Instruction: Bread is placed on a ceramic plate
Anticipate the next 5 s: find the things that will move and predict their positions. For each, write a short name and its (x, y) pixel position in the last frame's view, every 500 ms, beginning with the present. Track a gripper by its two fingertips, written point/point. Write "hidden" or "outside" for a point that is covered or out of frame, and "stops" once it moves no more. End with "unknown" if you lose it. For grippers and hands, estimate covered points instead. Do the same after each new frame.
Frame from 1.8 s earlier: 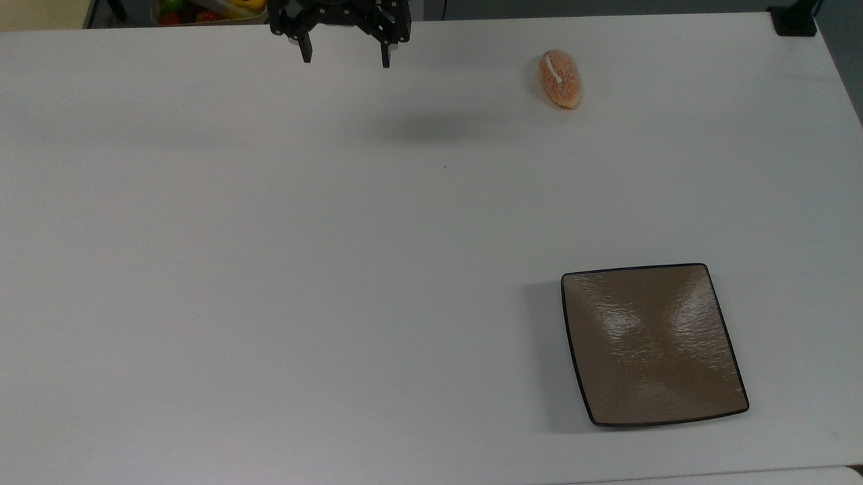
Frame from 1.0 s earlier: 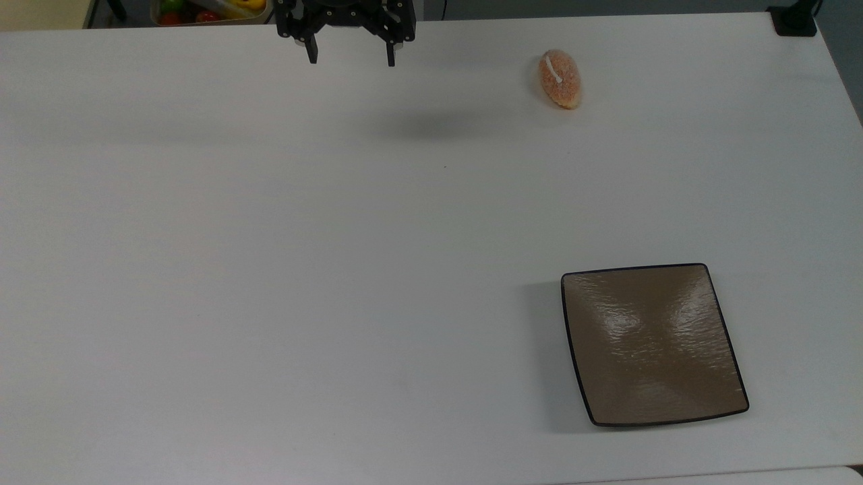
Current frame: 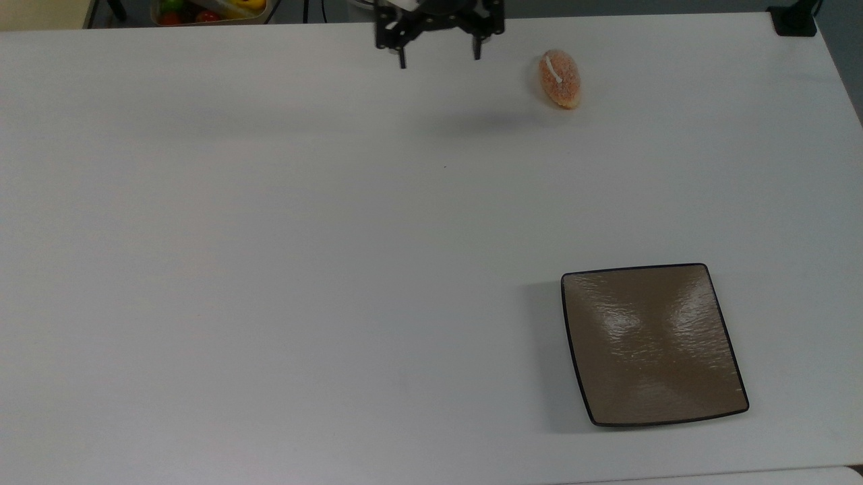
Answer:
oval bread roll: (560, 79) (560, 79) (560, 79) (560, 79) (560, 79) (560, 79) (560, 79) (563, 79) (565, 79) (579, 86) (607, 116)
gripper: (407, 61)/(474, 54) (454, 65)/(518, 53) (464, 69)/(526, 56) (498, 76)/(556, 65) (540, 53)/(592, 39) (549, 62)/(597, 46) (549, 68)/(597, 52) (552, 75)/(589, 63) (563, 73)/(576, 69) (577, 79)/(591, 75) (597, 102)/(613, 97)

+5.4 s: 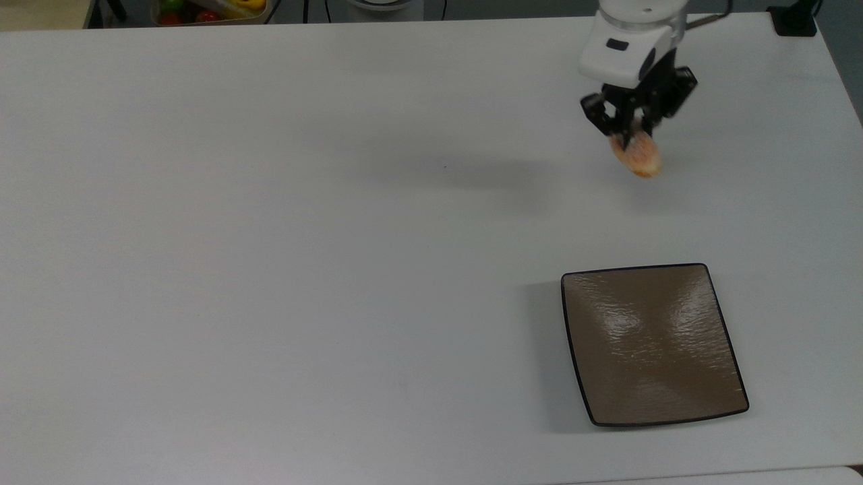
oval bread roll: (634, 148) (659, 223) (660, 262) (647, 298) (650, 335) (661, 349) stops
gripper: (625, 143)/(643, 138) (652, 230)/(671, 227) (649, 255)/(673, 255) (637, 279)/(667, 284) (620, 275)/(686, 284) (623, 272)/(694, 278) (574, 212)/(643, 214) (511, 141)/(574, 135) (424, 64)/(494, 64) (364, 49)/(437, 54) (357, 66)/(429, 71)

